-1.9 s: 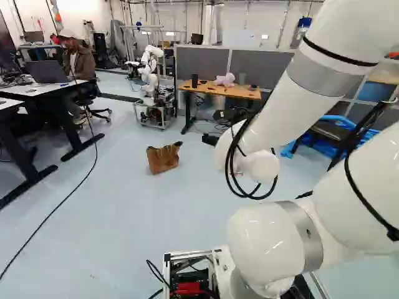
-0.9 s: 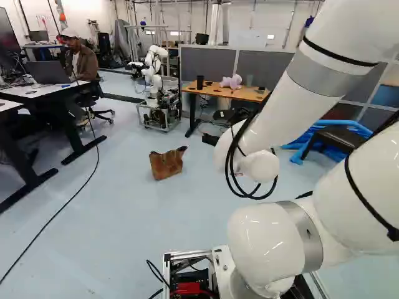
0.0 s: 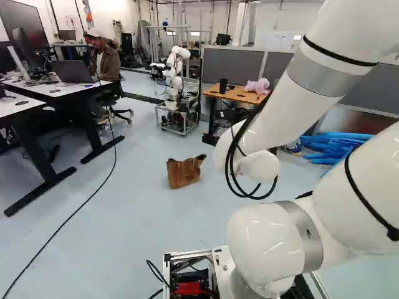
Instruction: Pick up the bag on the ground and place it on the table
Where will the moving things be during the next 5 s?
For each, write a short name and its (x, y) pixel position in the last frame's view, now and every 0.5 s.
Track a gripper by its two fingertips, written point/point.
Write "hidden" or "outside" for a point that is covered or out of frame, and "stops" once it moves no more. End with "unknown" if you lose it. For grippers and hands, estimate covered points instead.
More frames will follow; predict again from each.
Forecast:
brown paper bag: (185, 172) (188, 181) (191, 192) (195, 203) (198, 214) stops
robot's right gripper: (207, 135)/(234, 134) (207, 135)/(234, 134) (207, 135)/(234, 134) (207, 135)/(234, 134) (207, 135)/(234, 134) (205, 133)/(231, 131) (202, 135)/(227, 134) (200, 141)/(223, 140) (199, 147)/(222, 147) (199, 153)/(221, 153) (196, 158)/(217, 158)

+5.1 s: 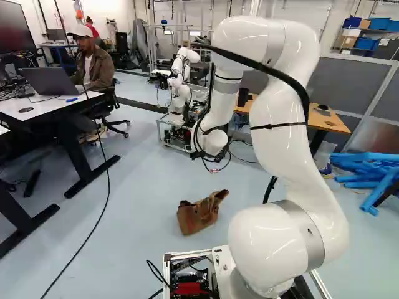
robot's right gripper: (195, 160)/(217, 160) (196, 170)/(217, 171) (196, 178)/(218, 179) (197, 182)/(218, 184) (197, 185)/(217, 188) (197, 188)/(216, 195) (197, 193)/(215, 203) (198, 197)/(213, 211) (200, 199)/(210, 216) (201, 205)/(208, 218) (204, 212)/(204, 213)

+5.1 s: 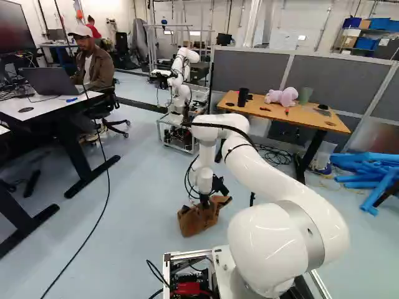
brown paper bag: (199, 217) (201, 219) (201, 216) (202, 214) (202, 212) (202, 210) (202, 207) (203, 203) (203, 199) (203, 193) (203, 188)
robot's right gripper: (204, 212)/(204, 213) (204, 210)/(205, 210) (205, 207)/(205, 207) (205, 204)/(206, 205) (205, 203)/(206, 203) (206, 199)/(206, 200) (206, 195)/(207, 196) (207, 192)/(207, 193) (208, 189)/(208, 189) (209, 184)/(209, 185) (208, 178)/(209, 178)

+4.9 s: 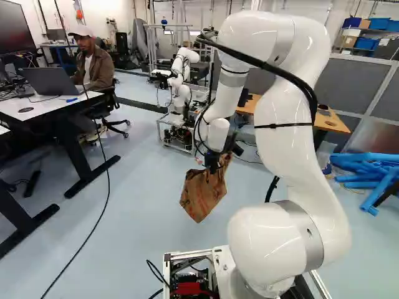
brown paper bag: (203, 189) (203, 183) (203, 176) (202, 169) (202, 161) (206, 153) (210, 146) (214, 141) (218, 140) (221, 139) (219, 133)
robot's right gripper: (209, 179)/(209, 180) (208, 173)/(209, 173) (208, 166)/(209, 167) (208, 160)/(208, 161) (207, 152)/(208, 153) (210, 144)/(211, 144) (215, 138)/(215, 138) (217, 133)/(218, 133) (221, 130)/(222, 131) (226, 128)/(227, 129) (225, 122)/(226, 122)

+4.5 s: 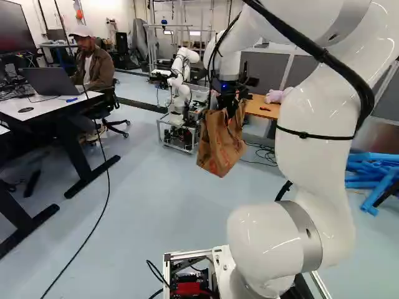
brown paper bag: (221, 139) (219, 133) (217, 126) (214, 120) (211, 114) (212, 106) stops
robot's right gripper: (226, 128)/(227, 129) (225, 122)/(226, 122) (223, 115)/(224, 116) (221, 110)/(221, 110) (218, 104)/(219, 104) (219, 95)/(220, 96) stops

